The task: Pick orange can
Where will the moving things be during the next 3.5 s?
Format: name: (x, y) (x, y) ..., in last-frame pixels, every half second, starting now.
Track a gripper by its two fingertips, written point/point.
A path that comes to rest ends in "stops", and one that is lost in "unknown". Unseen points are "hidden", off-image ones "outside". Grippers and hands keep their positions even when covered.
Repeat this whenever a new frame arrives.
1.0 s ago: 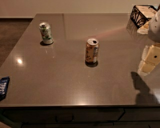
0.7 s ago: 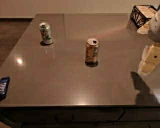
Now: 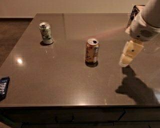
orange soda can: (92, 51) (92, 51) (92, 51) (92, 51) (92, 51) (91, 51) (88, 45) (86, 39)
robot gripper: (123, 65)/(126, 32) (113, 58)/(122, 31) (103, 55)/(113, 32) (96, 55)/(104, 34) (92, 57)/(97, 38) (88, 54)/(92, 41) (85, 47)/(88, 36) (83, 40)/(86, 30)

